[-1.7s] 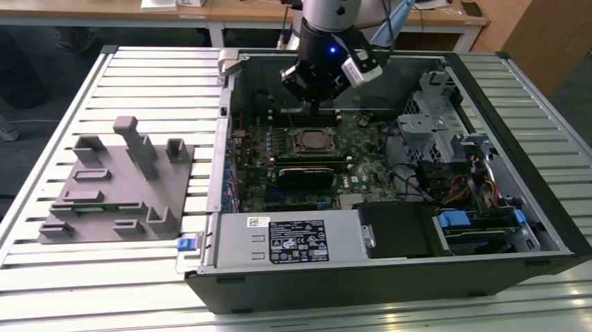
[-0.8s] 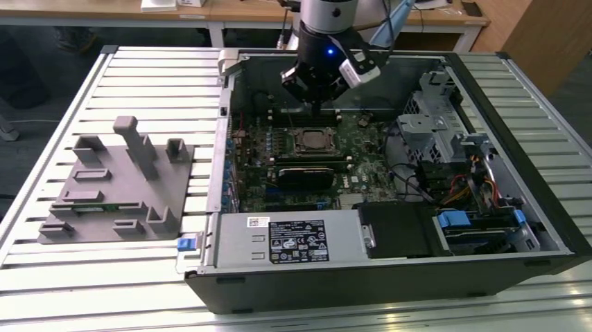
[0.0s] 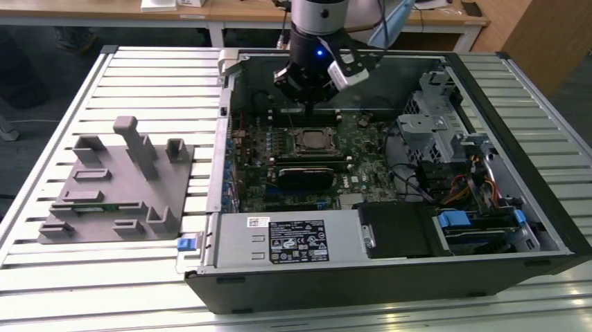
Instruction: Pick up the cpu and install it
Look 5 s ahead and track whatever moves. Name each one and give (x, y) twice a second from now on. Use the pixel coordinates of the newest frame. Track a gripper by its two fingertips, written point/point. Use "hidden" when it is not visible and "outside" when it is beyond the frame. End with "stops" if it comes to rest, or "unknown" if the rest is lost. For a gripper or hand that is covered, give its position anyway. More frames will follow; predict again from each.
gripper: (308, 121)/(307, 121) (300, 121)/(300, 121) (294, 121)/(293, 121) (287, 122)/(286, 122) (284, 119)/(284, 119) (282, 117)/(282, 117) (281, 118)/(281, 118) (281, 116)/(281, 116) (281, 113)/(280, 113) (282, 113)/(281, 113) (286, 113)/(286, 113)

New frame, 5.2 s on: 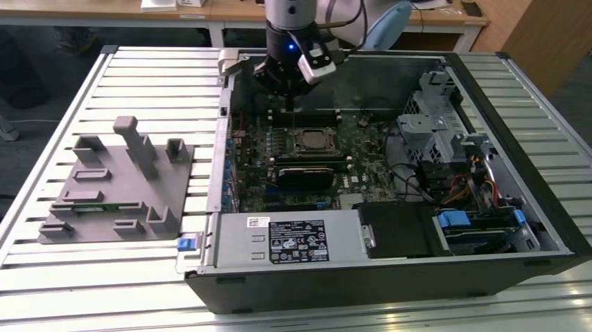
thin metal CPU socket lever: (293, 120) (298, 120) (302, 121) (306, 121) stops
gripper: (289, 113)/(289, 113) (295, 113)/(295, 113) (296, 110)/(296, 110) (298, 111)/(298, 111) (300, 113)/(300, 113) (305, 114)/(304, 114) (307, 115)/(306, 115) (308, 116)/(308, 116) stops

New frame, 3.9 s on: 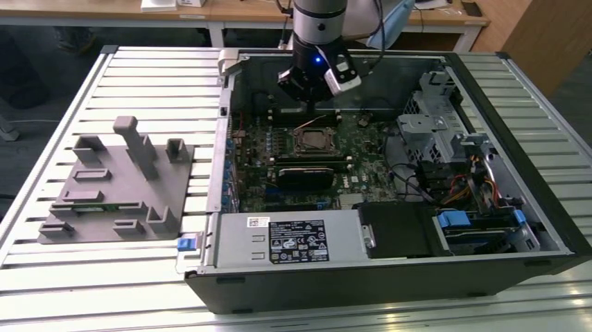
gripper: (309, 117)/(309, 117) (310, 118)/(309, 118) (310, 119)/(310, 119) (312, 119)/(312, 119) (313, 120)/(313, 120) (314, 120)/(314, 120) (315, 120)/(315, 120) (317, 120)/(316, 120) stops

